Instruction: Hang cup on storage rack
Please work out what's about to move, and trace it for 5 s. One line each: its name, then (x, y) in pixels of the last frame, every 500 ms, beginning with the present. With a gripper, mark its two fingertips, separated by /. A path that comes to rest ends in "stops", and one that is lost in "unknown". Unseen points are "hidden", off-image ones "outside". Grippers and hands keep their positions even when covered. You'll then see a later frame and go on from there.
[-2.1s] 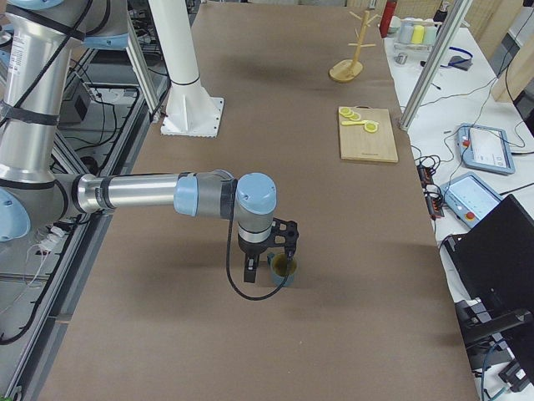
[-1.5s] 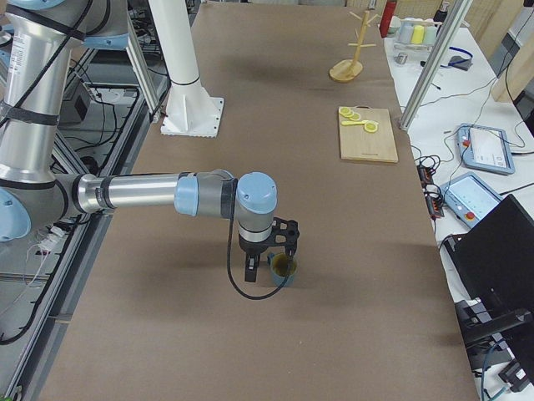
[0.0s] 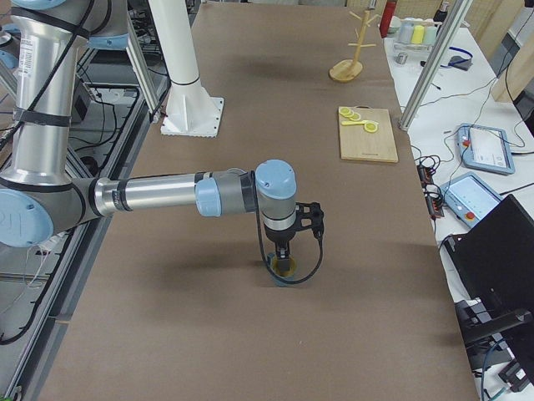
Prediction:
teal cup with yellow interior: (283, 270) (283, 270) (283, 270) (283, 270) (284, 269) (285, 268) (288, 261) (296, 227) (304, 193) (311, 159) (307, 130)
robot's right gripper: (283, 239)/(285, 267) (292, 249)/(293, 276) (290, 259)/(292, 284) (285, 263)/(286, 285) (280, 271)/(281, 288) (280, 280)/(280, 282) (292, 269)/(292, 270) (302, 241)/(302, 243) (307, 200)/(306, 201) (303, 155)/(302, 156) (294, 121)/(293, 121)

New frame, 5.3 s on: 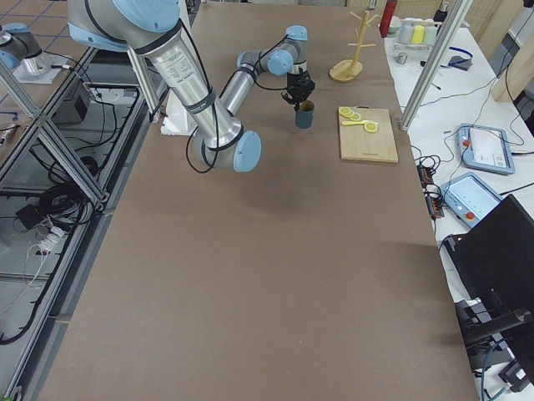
robot's left gripper: outside outside outside outside outside outside/(308, 3) (314, 22)/(302, 25) (313, 45)/(300, 48) (307, 66)/(293, 71) (304, 75)/(291, 80) (306, 82)/(294, 88)
robot's right gripper: (298, 110)/(297, 111) (294, 101)/(294, 102) (292, 101)/(291, 101) (292, 102)/(290, 103) (306, 98)/(294, 101) (322, 122)/(305, 132) (329, 158)/(317, 171) (325, 188)/(320, 206) (312, 219)/(311, 243) (292, 249)/(294, 276) (276, 259)/(277, 289)

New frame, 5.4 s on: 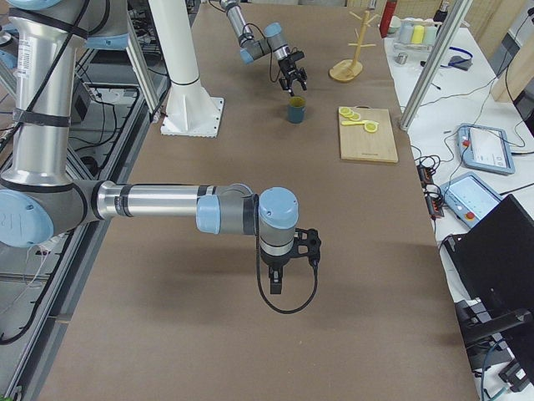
robot's left gripper: (305, 90)/(294, 96) (299, 96)/(288, 102) (298, 99)/(290, 103) (300, 100)/(293, 104) (302, 100)/(295, 103) (302, 101)/(297, 104) (303, 104)/(299, 106) (302, 104)/(299, 106) (302, 105)/(299, 106) (302, 105)/(300, 105) (304, 103)/(304, 103)

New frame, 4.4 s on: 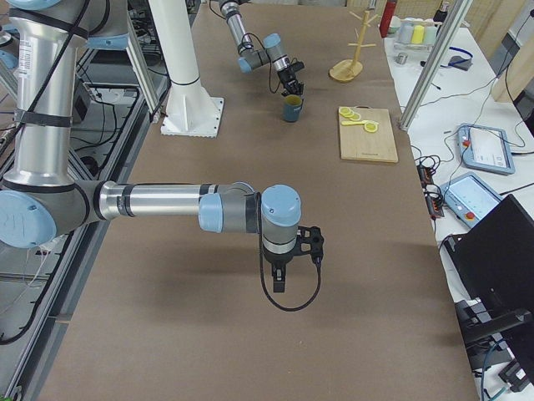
teal cup with yellow interior: (292, 109) (296, 106) (302, 101) (310, 93) (318, 82) (337, 61) (352, 44) (364, 33) stops
robot's left gripper: (302, 105)/(300, 106) (304, 103)/(303, 103) (309, 99)/(308, 100) (311, 95)/(310, 96) (312, 91)/(312, 91) (329, 72)/(329, 71) (345, 57)/(345, 56) (355, 46)/(356, 45) stops

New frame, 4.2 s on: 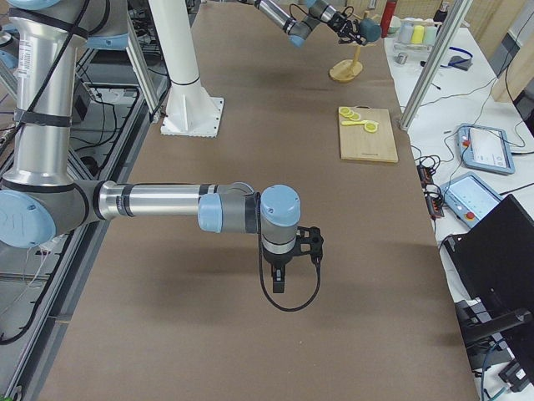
robot's left gripper: (361, 42)/(362, 42) (360, 43)/(360, 43) (359, 44)/(359, 43) (358, 44)/(359, 42) (351, 47)/(360, 35) (343, 47)/(354, 32) (332, 43)/(343, 28) (319, 36)/(327, 20) (313, 26)/(312, 15) (324, 15)/(316, 12) (330, 11)/(322, 15)

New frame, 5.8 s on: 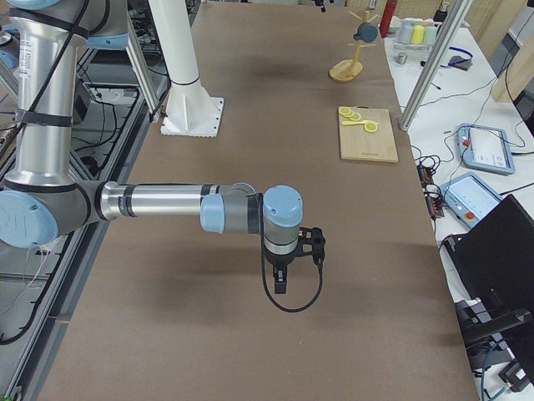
robot's left gripper: (332, 2)/(324, 10) outside/(324, 4) outside/(317, 7) (309, 3)/(304, 10) outside/(296, 1) outside outside stops
robot's right gripper: (279, 258)/(280, 288) (277, 260)/(278, 290) (274, 266)/(274, 296) stops

